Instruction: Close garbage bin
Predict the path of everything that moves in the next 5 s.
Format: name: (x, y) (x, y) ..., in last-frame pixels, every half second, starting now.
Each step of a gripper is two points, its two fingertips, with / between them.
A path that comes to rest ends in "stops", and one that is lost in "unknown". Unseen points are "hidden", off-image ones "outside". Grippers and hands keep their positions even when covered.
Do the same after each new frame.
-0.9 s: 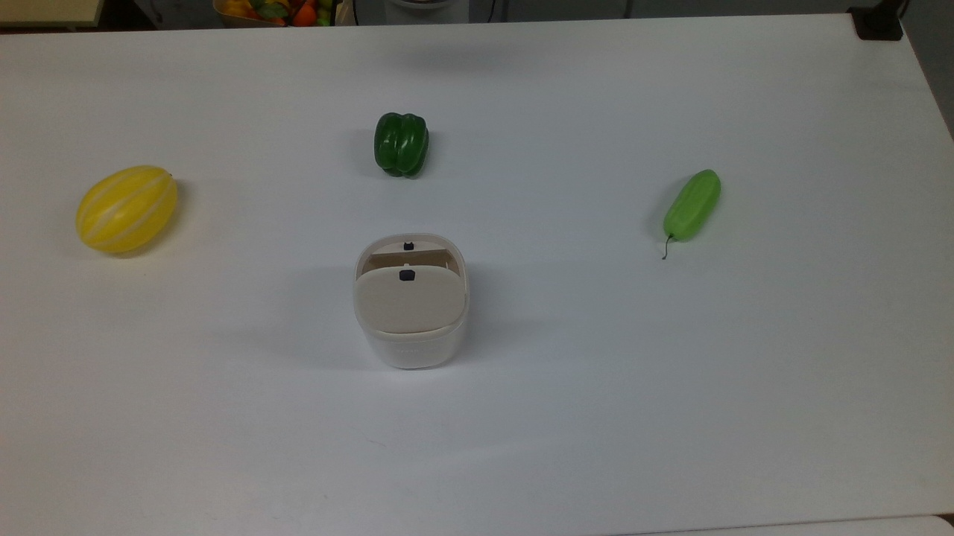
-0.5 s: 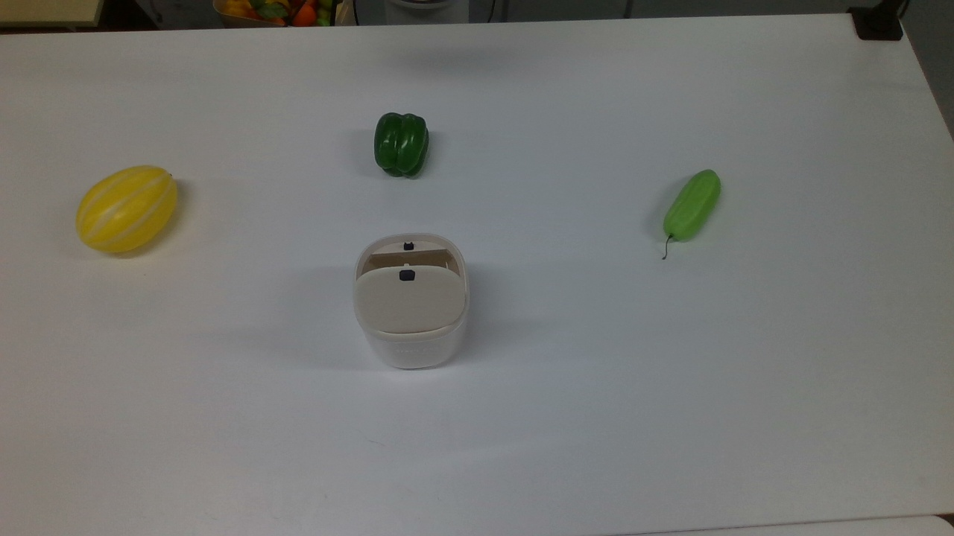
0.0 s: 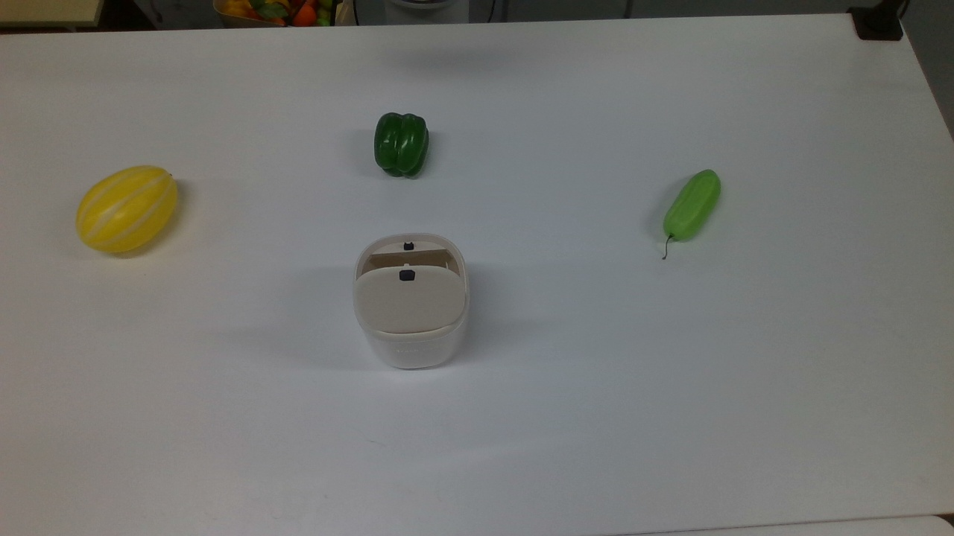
gripper: outside outside outside (349, 82)/(350, 82) (372, 152)/(373, 152) (377, 253)/(378, 253) (409, 288)/(410, 288) (411, 289)/(412, 289) (404, 246)/(405, 246) (409, 253)/(409, 253) (407, 256)/(408, 256)

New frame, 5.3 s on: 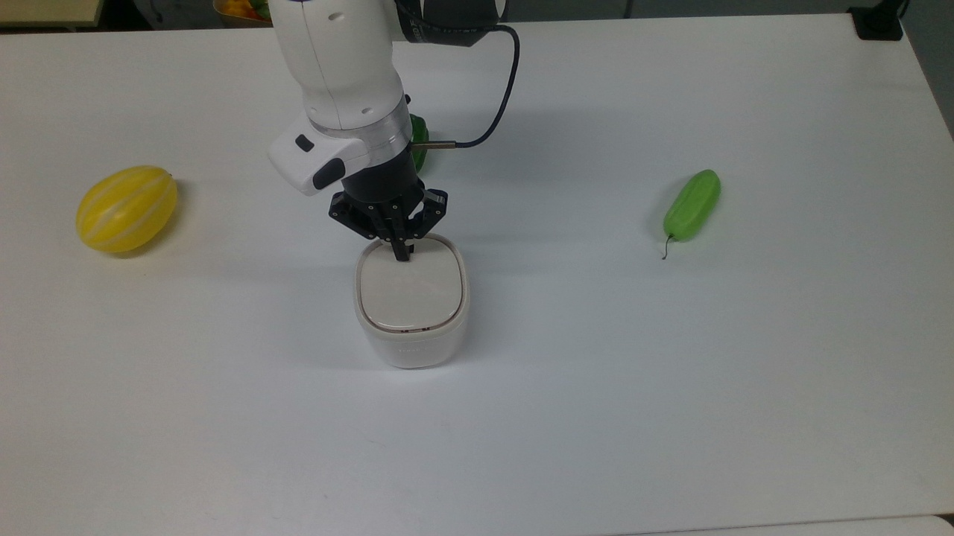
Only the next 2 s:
gripper: (407, 256)/(408, 256) (388, 206)/(388, 206) (347, 60)/(381, 58) outside outside

